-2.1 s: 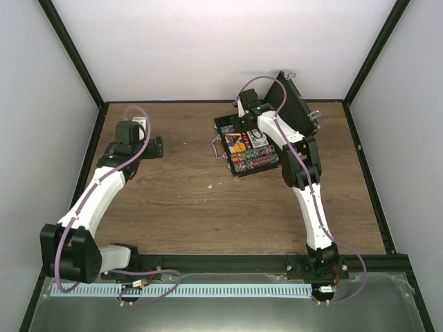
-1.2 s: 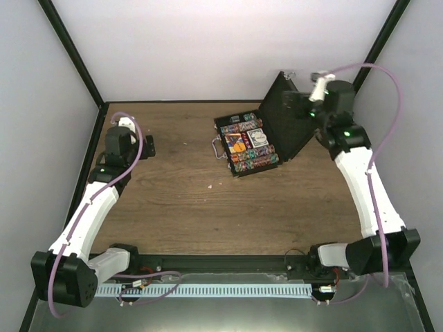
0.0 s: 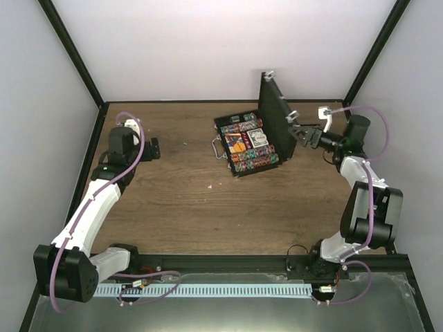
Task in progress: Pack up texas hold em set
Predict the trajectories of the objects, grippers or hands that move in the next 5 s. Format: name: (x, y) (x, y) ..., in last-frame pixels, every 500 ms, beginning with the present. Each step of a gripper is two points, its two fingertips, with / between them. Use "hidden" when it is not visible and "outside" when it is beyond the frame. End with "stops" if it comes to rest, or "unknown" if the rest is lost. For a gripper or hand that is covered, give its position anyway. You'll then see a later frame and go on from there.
black poker case: (257, 131) (248, 140) stops
robot's left gripper: (132, 140)/(157, 140) (142, 141)/(166, 142) (205, 157)/(222, 160) (217, 160)/(230, 161) (214, 166)/(224, 166) (219, 168)/(227, 168) (223, 168)/(227, 168) (226, 164)/(228, 164) (198, 130)/(213, 130) (197, 129)/(210, 127) (203, 120)/(214, 117)
robot's right gripper: (288, 129)/(295, 127) (239, 156)/(244, 151) (241, 146)/(259, 142) (241, 152)/(258, 149) (241, 154)/(258, 151) (242, 153)/(260, 150) (243, 156)/(259, 154) (242, 154)/(257, 152) (241, 155)/(256, 153) stops

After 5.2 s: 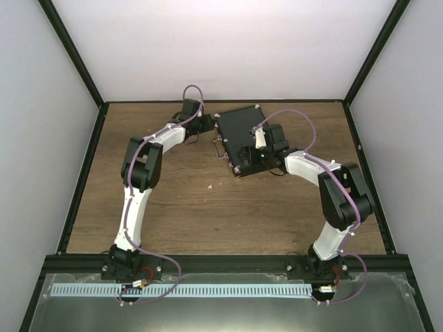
robot's left gripper: (204, 124)/(212, 122) (207, 123)/(211, 122) (206, 124)/(211, 123) (207, 124)/(211, 123) (206, 125)/(210, 123) (201, 131)/(204, 130) (204, 134)/(210, 132) (208, 131)/(212, 129) (211, 129)/(212, 128) stops

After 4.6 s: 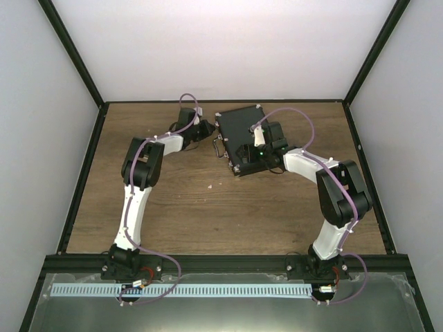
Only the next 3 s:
robot's left gripper: (212, 129)/(213, 128) (212, 129)/(213, 129) (212, 129)/(213, 129) (214, 130)/(214, 130) (216, 135)/(216, 135) (177, 135)/(192, 131) (112, 149)/(132, 139)
robot's right gripper: (236, 153)/(251, 151) (237, 144)/(253, 143) (258, 115)/(274, 117) (257, 125)/(268, 128) (255, 126)/(265, 127) (251, 131)/(267, 131) (284, 138)/(305, 142)

